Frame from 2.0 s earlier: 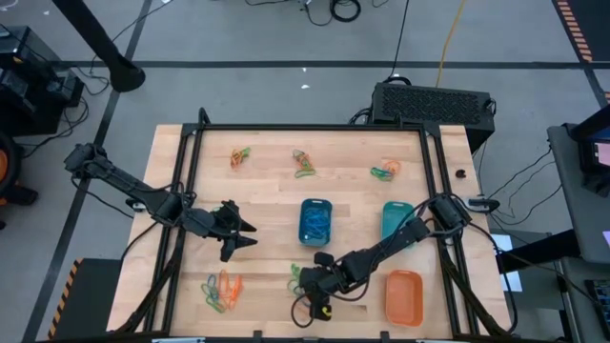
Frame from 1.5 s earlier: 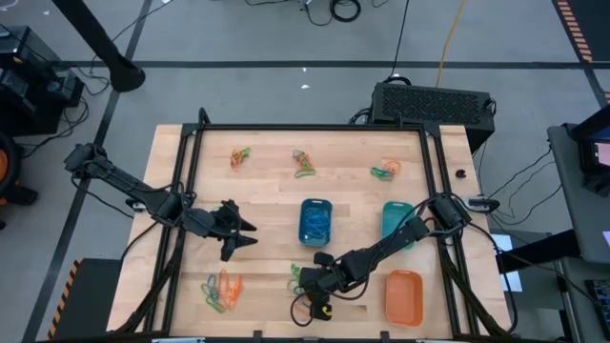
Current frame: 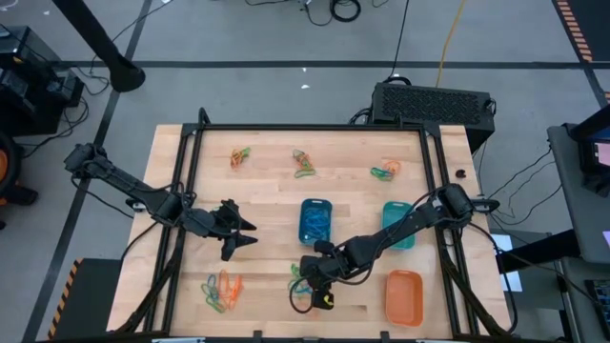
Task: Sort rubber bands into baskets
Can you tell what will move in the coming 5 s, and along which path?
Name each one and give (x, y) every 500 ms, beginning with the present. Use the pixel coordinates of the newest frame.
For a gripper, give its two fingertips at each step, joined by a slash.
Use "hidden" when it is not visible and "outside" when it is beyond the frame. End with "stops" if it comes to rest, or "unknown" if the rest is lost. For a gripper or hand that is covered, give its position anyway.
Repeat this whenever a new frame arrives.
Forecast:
robot's left gripper: (257, 229)/(258, 241) (257, 229)/(258, 241) (256, 229)/(257, 241) (255, 229)/(257, 240) (256, 229)/(257, 240) (256, 229)/(257, 240) (256, 222)/(260, 231) (257, 230)/(260, 239) (254, 251)/(254, 264) (265, 254)/(264, 267) (265, 256)/(264, 269)
robot's right gripper: (309, 282)/(310, 278) (311, 284)/(312, 277) (311, 282)/(312, 275) (311, 281)/(312, 279) (309, 273)/(309, 273) (312, 226)/(312, 226) (316, 217)/(318, 212) (309, 245)/(309, 239) (302, 302)/(300, 295) (301, 298)/(300, 291) (305, 295)/(303, 288)

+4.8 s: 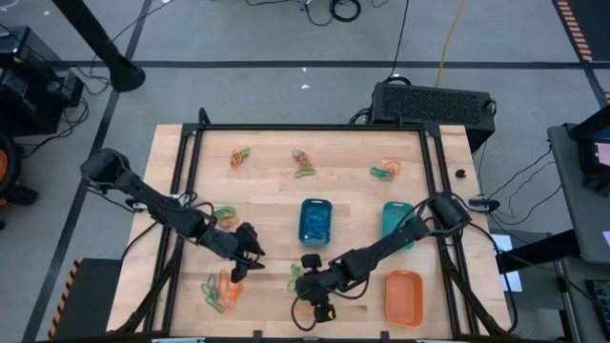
blue rubber band: hidden hidden hidden hidden (302, 298) (304, 263) (305, 234) hidden hidden hidden hidden
robot's left gripper: (265, 256)/(264, 268) (265, 256)/(265, 268) (265, 256)/(265, 268) (264, 258)/(264, 270) (264, 258)/(264, 270) (263, 262)/(262, 273) (243, 235)/(247, 244) (215, 223)/(224, 229) (214, 212)/(224, 218) (213, 208)/(223, 213) (213, 210)/(220, 215)
robot's right gripper: (303, 297)/(302, 290) (307, 294)/(306, 286) (307, 292)/(306, 285) (308, 297)/(308, 297) (303, 300)/(303, 300) (298, 275)/(298, 275) (312, 222)/(312, 222) (310, 213)/(310, 213) stops

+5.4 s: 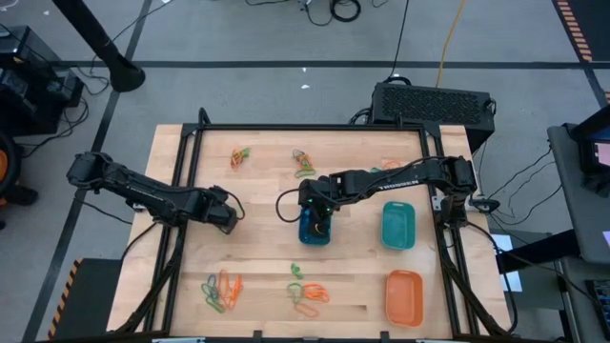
orange rubber band: hidden hidden hidden (268, 241) (280, 250) (293, 259) stops
robot's left gripper: (215, 211)/(222, 215) (218, 212)/(219, 213) (225, 212)/(225, 212) (264, 221)/(264, 221) (266, 221)/(266, 221) (267, 222)/(267, 222) (267, 219)/(267, 220) (264, 221)/(266, 230) (274, 245)/(273, 256) (285, 252)/(283, 263) (289, 251)/(287, 261)
robot's right gripper: (310, 218)/(312, 211) (310, 218)/(312, 211) (306, 226)/(308, 220) (270, 232)/(270, 225) (271, 229)/(272, 222) (270, 228)/(272, 221) (271, 225)/(271, 224) (300, 230)/(300, 230) (314, 230)/(314, 230) (315, 227)/(316, 224) (316, 236)/(320, 227)

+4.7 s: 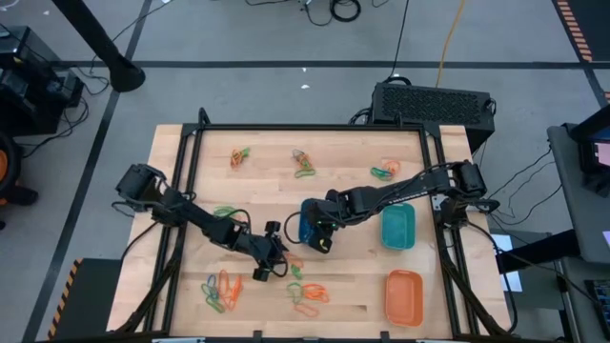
orange rubber band: (293, 259) (293, 260) (296, 270) (295, 287) (295, 294) (294, 298) stops
robot's left gripper: (288, 251)/(285, 262) (288, 256)/(287, 259) (297, 264)/(297, 264) (294, 274)/(294, 274) (300, 294)/(299, 296) (302, 276)/(299, 288) (287, 210)/(289, 222) (258, 178)/(262, 187) (268, 167)/(270, 176) (275, 169)/(278, 175) (275, 168)/(279, 174)
robot's right gripper: (315, 228)/(318, 222) (319, 240)/(323, 232) (315, 265)/(318, 257) (312, 279)/(315, 271) (323, 290)/(327, 282) (327, 269)/(331, 260) (362, 181)/(368, 174) (356, 162)/(362, 156) (367, 165)/(373, 160) (375, 170)/(381, 165) (379, 171)/(386, 166)

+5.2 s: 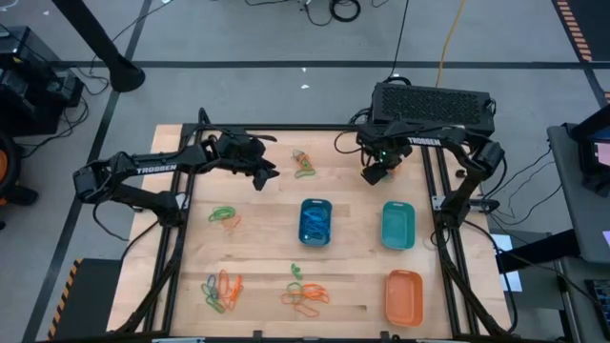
blue rubber band: hidden hidden hidden hidden hidden hidden (335, 188) (325, 210) (316, 218) stops
robot's right gripper: (383, 175)/(389, 171) (387, 179)/(392, 175) (386, 180)/(389, 178) (384, 176)/(384, 176) (376, 160)/(376, 160) (357, 170)/(357, 169) (333, 194)/(333, 194) (329, 212)/(329, 212) (319, 220)/(319, 220) (317, 216)/(318, 216) (316, 217)/(319, 214)

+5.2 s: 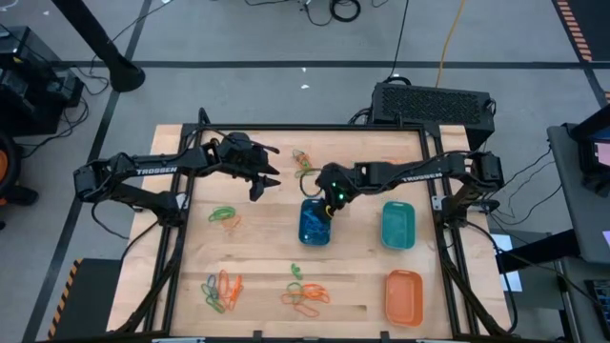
robot's left gripper: (279, 174)/(280, 183) (276, 170)/(279, 179) (266, 179)/(270, 186) (255, 180)/(259, 187) (257, 177)/(261, 184) (256, 175)/(261, 183) (256, 175)/(261, 183) (253, 165)/(257, 172) (236, 166)/(243, 170) (239, 163)/(246, 167) (236, 160)/(243, 165)
robot's right gripper: (315, 211)/(317, 209) (309, 159)/(311, 158) (300, 147)/(303, 144) (300, 151)/(305, 146) (297, 152)/(302, 147) (297, 154)/(300, 149) (287, 148)/(287, 148) (292, 159)/(292, 159) stops

